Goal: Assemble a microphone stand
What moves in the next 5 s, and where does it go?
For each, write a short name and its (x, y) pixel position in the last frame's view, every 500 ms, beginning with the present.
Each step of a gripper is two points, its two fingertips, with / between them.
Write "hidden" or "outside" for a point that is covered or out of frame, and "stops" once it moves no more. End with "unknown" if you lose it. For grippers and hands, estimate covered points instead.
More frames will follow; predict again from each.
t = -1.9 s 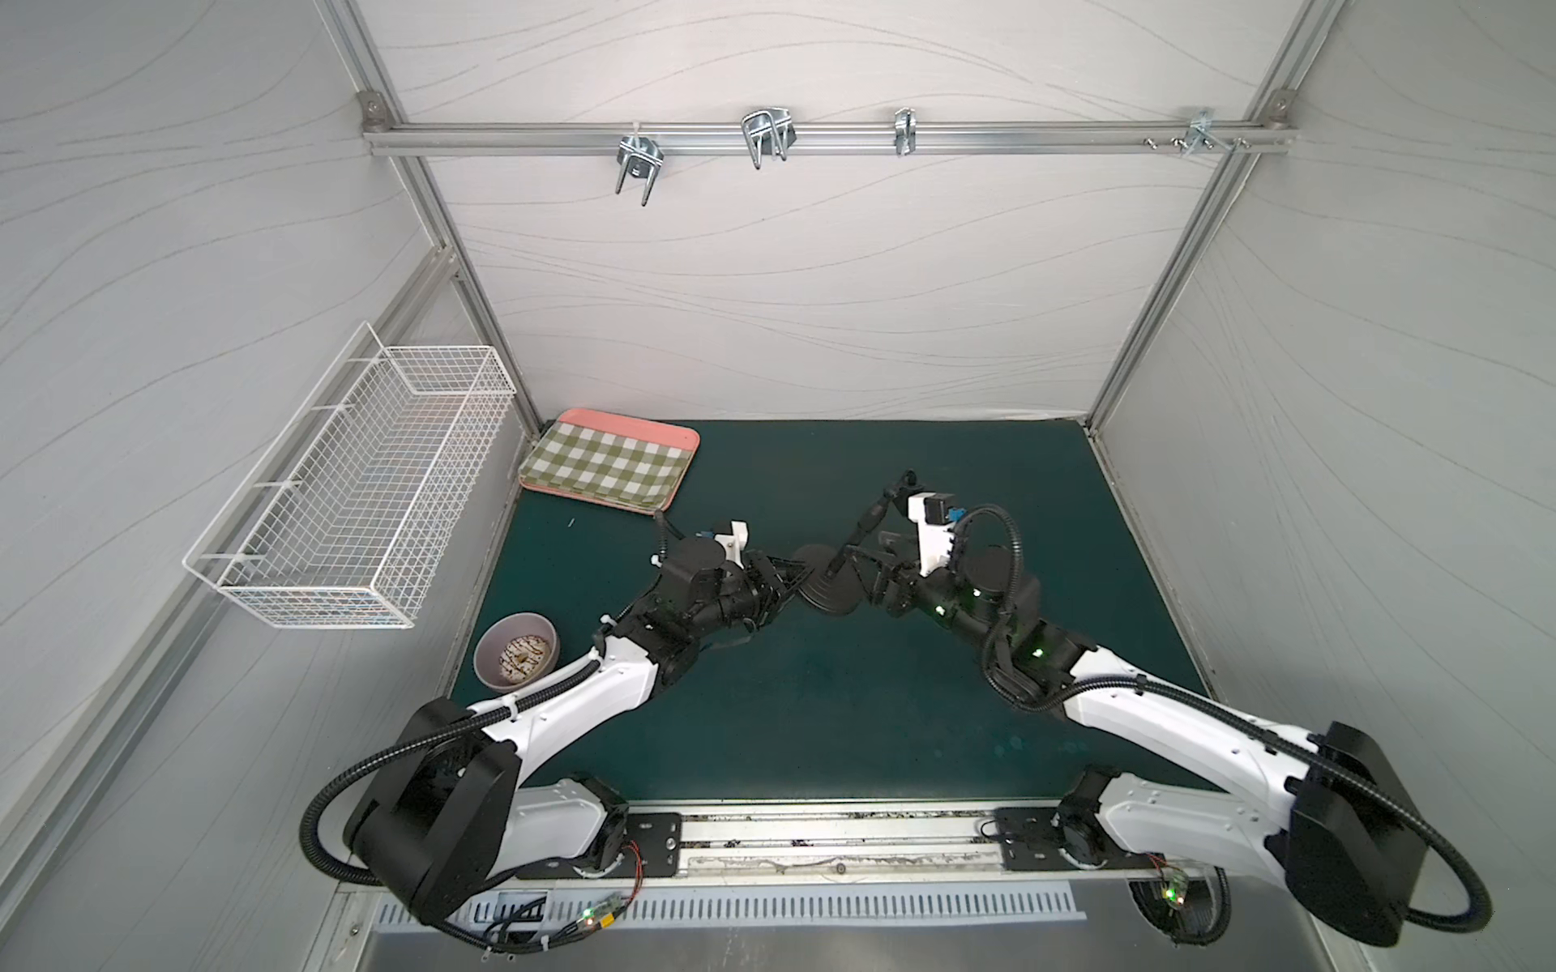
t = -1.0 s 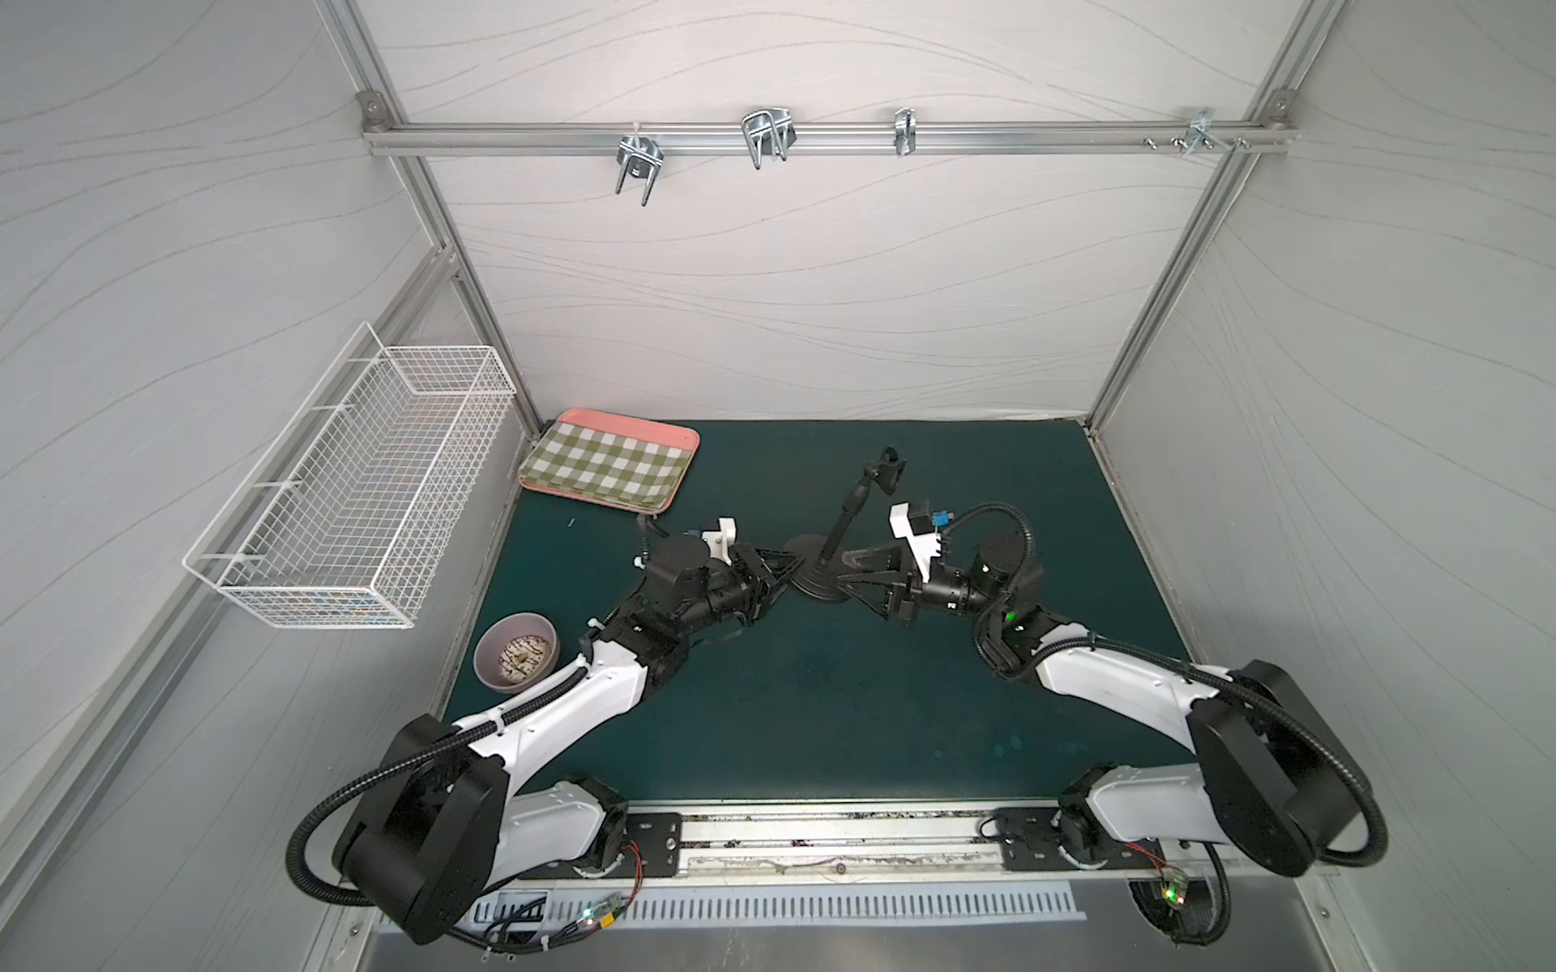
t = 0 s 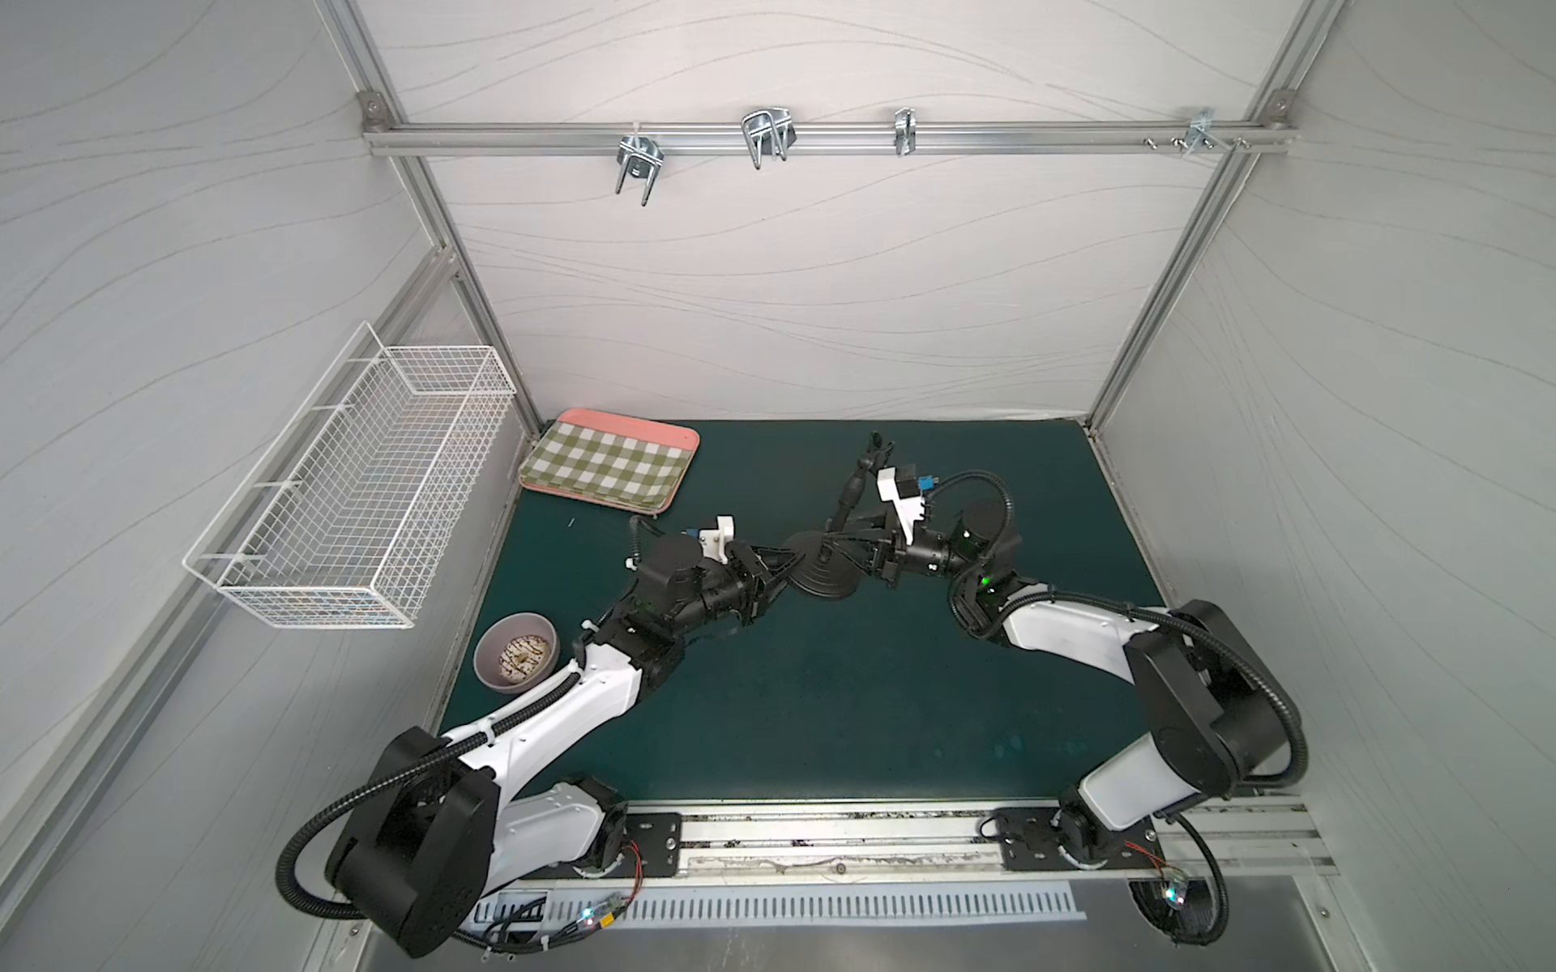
right gripper: (824, 539)/(834, 530) (824, 537)/(836, 527) (819, 548)/(844, 536) (851, 542)/(875, 525) (829, 544)/(851, 525) (824, 532)/(836, 522) (822, 532)/(836, 527) (846, 541)/(868, 526) (835, 539)/(855, 522) (825, 535)/(839, 524) (825, 535)/(839, 529)

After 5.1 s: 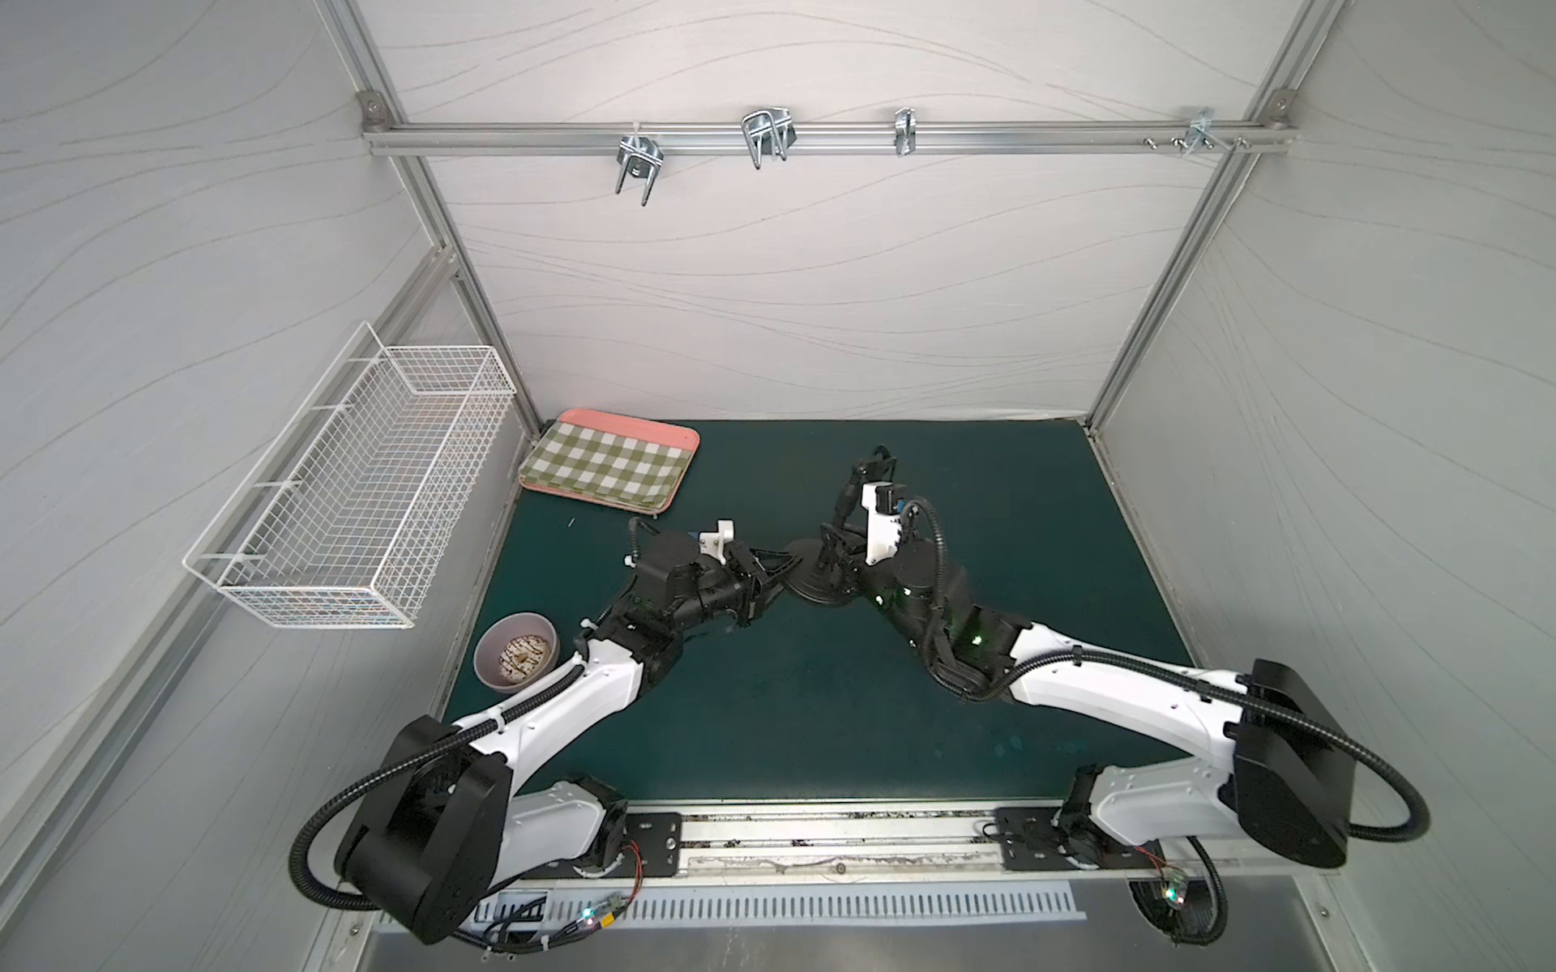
right gripper: (824, 535)/(839, 530) (851, 549)/(885, 532) (834, 544)/(850, 525) (822, 529)/(837, 519) (813, 549)/(843, 537) (825, 549)/(847, 529) (827, 542)/(841, 523) (815, 537)/(828, 528) (820, 544)/(838, 534) (832, 544)/(861, 523) (820, 541)/(850, 526)

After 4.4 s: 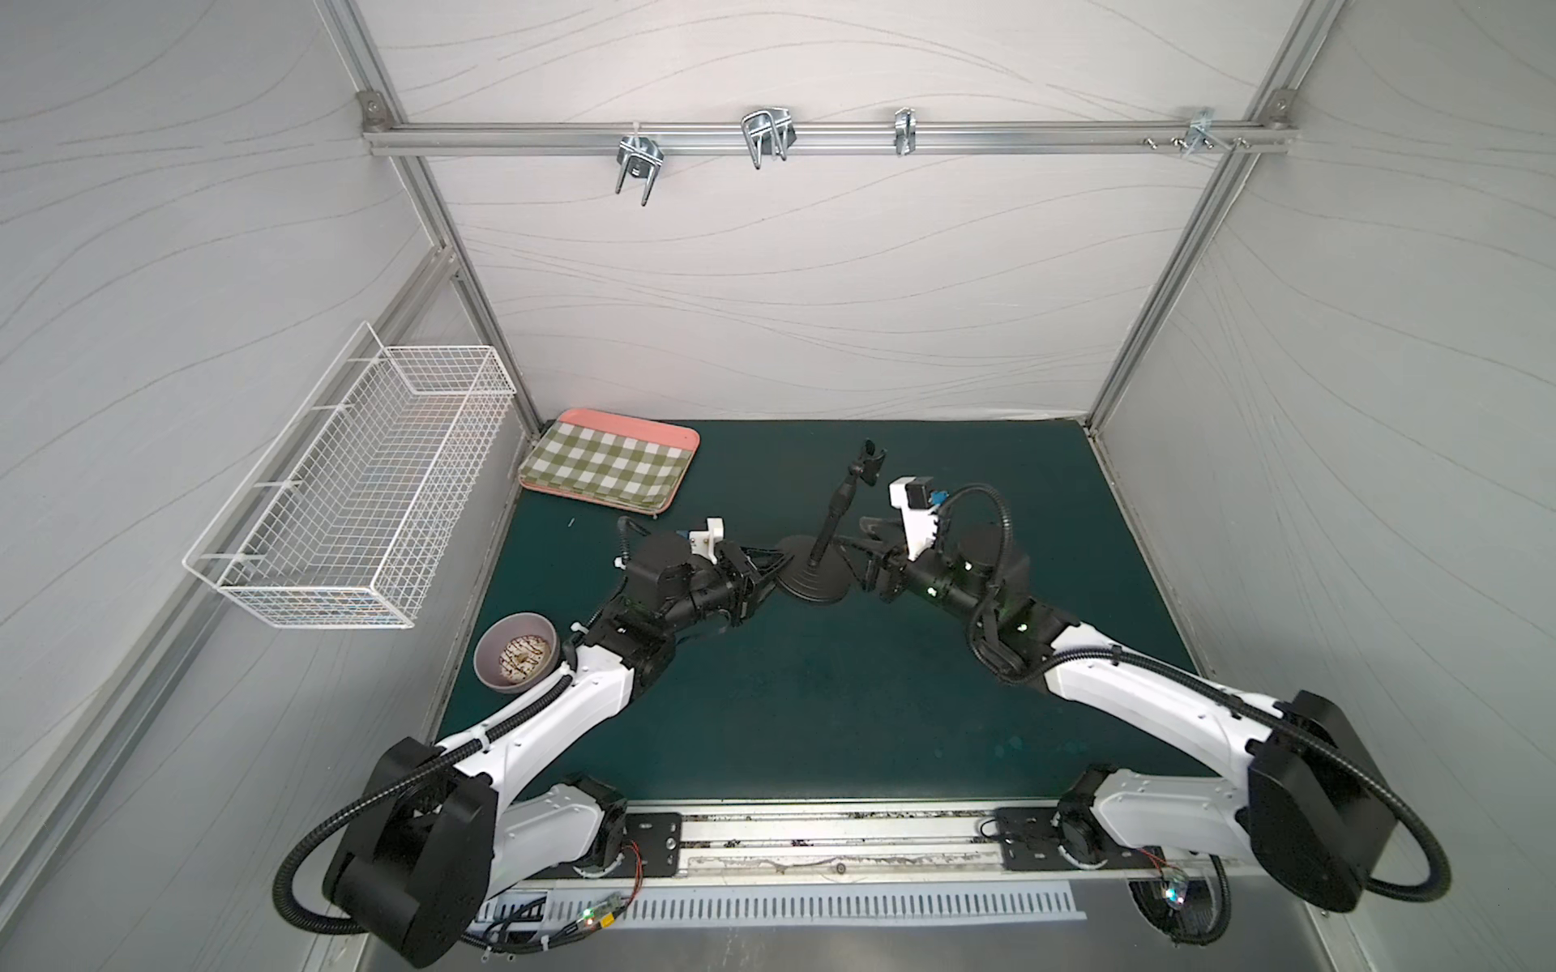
right gripper: (834, 544)/(863, 522) (823, 542)/(852, 525) (811, 539)/(841, 528) (817, 542)/(846, 530) (833, 547)/(859, 528) (812, 530)/(827, 520) stops

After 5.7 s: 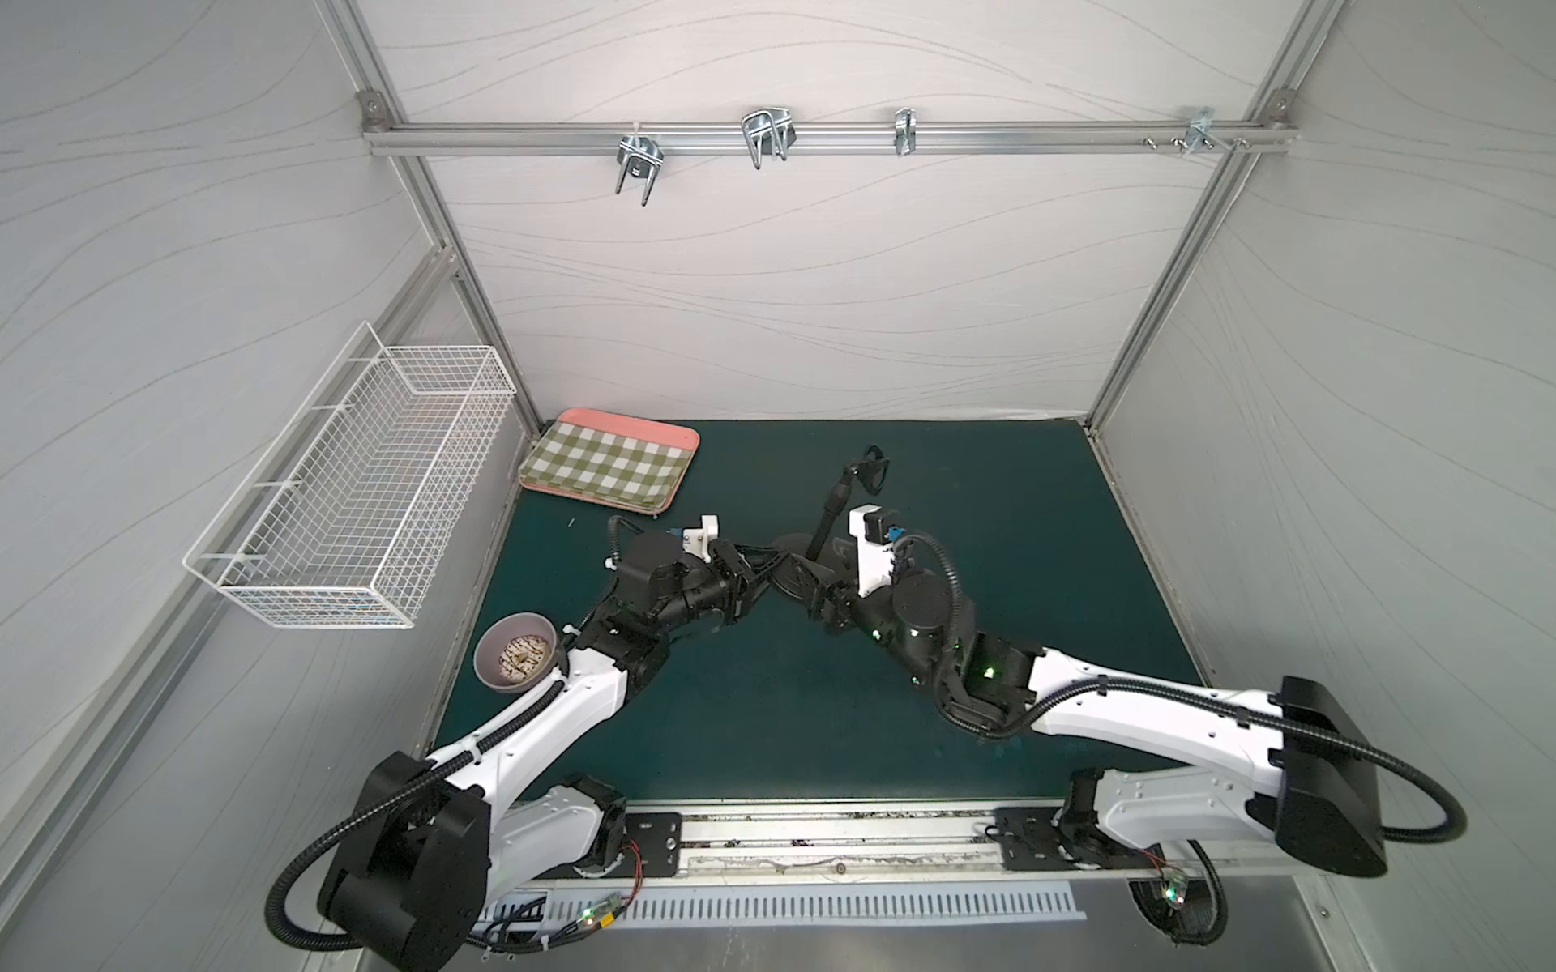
right gripper: (797, 561)/(834, 547) (830, 543)/(852, 521) (811, 540)/(827, 523) (802, 541)/(822, 532) (794, 558)/(828, 548) (813, 561)/(835, 535) (809, 532)/(824, 518) (809, 533)/(826, 527) (800, 556)/(831, 547) (824, 546)/(851, 530) (808, 540)/(826, 525)

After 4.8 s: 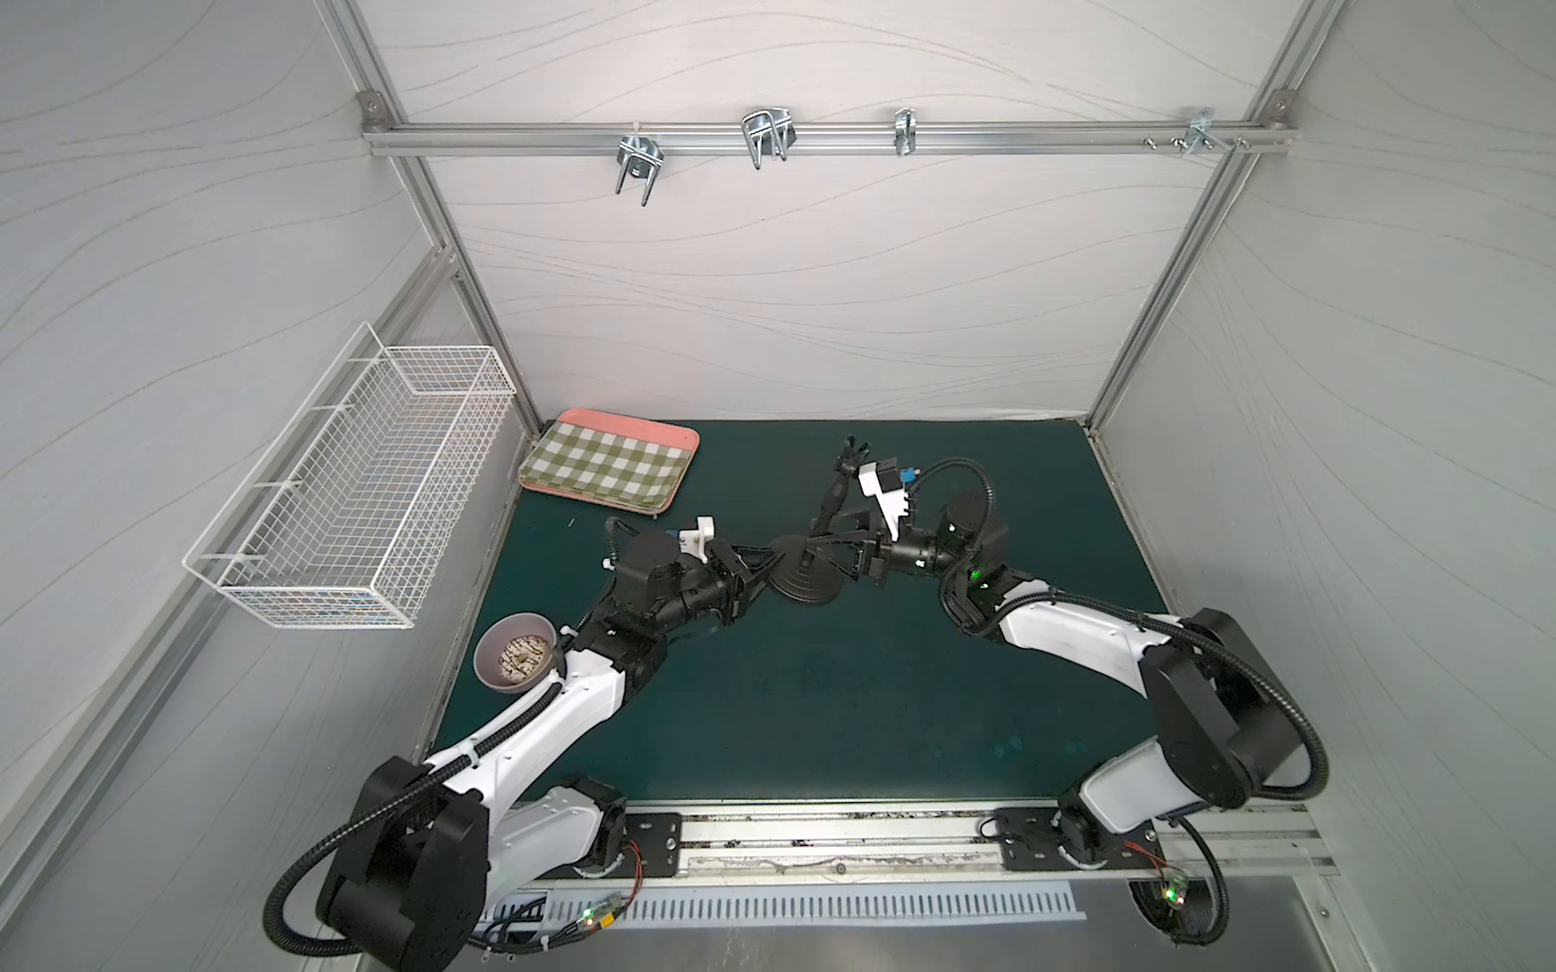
right gripper: (810, 542)/(829, 522) (805, 538)/(821, 529) (800, 542)/(822, 537) (838, 540)/(864, 527) (820, 530)/(839, 518) (808, 530)/(824, 522) (812, 547)/(837, 537) (828, 554)/(853, 533) (814, 536)/(830, 520) (804, 532)/(818, 525) (791, 555)/(823, 547)

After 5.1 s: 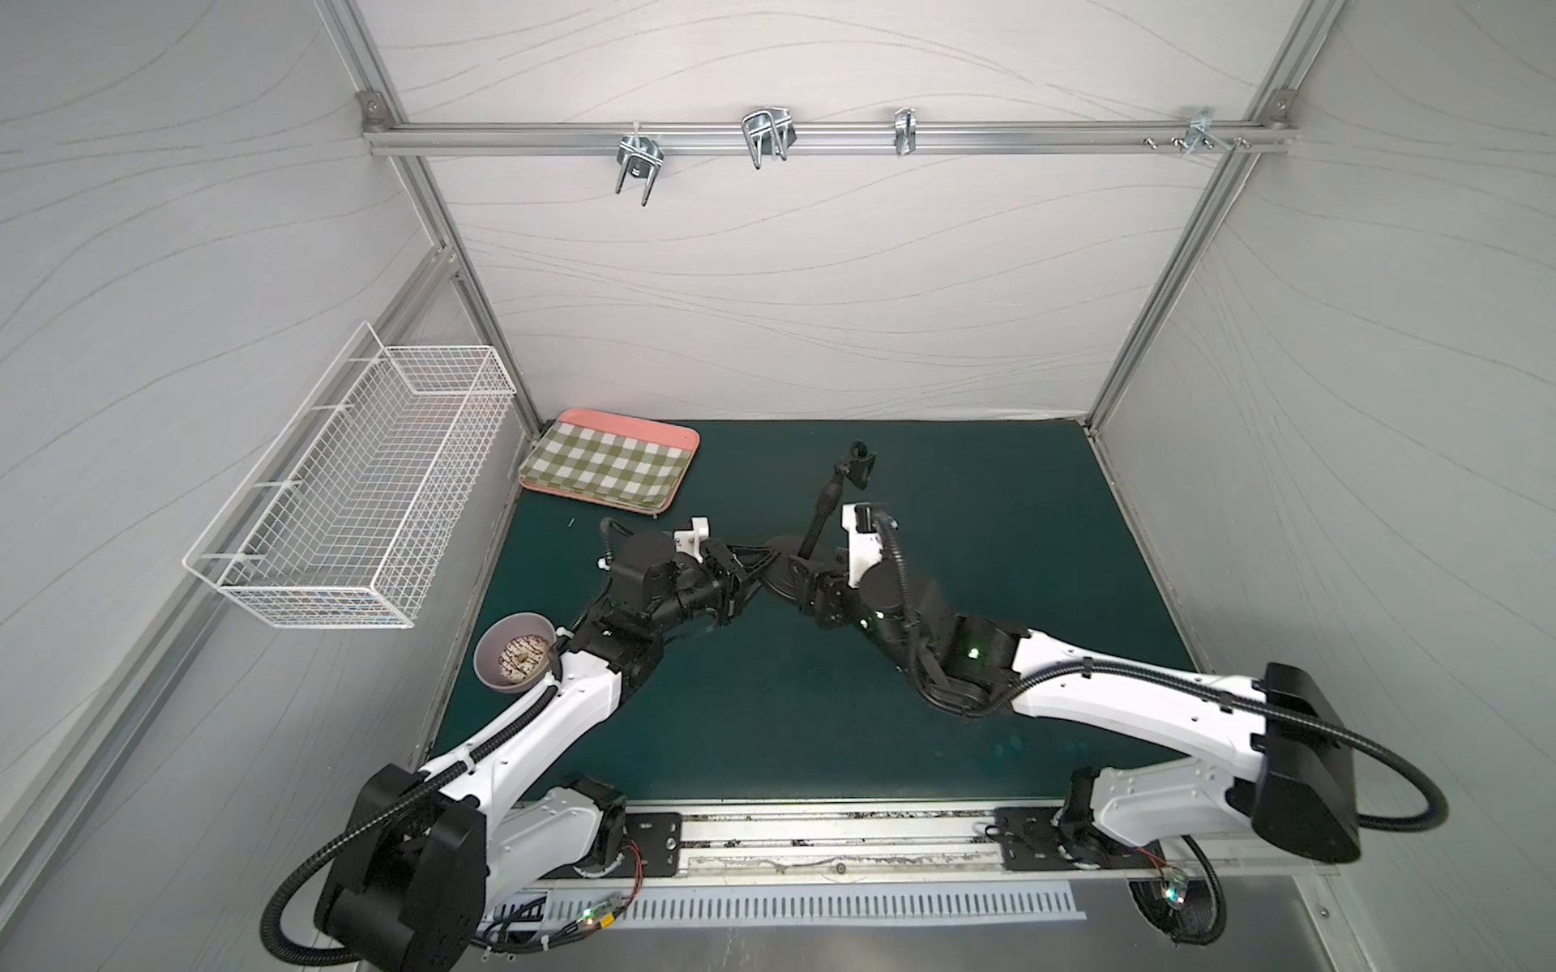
right gripper: (788, 561)/(824, 552) (819, 542)/(836, 520) (802, 530)/(817, 520) (818, 532)/(838, 521) (833, 534)/(859, 522) (819, 549)/(834, 525) (803, 531)/(818, 519) (806, 539)/(822, 533) (805, 559)/(838, 547) (830, 547)/(851, 526) (848, 535)/(858, 508)

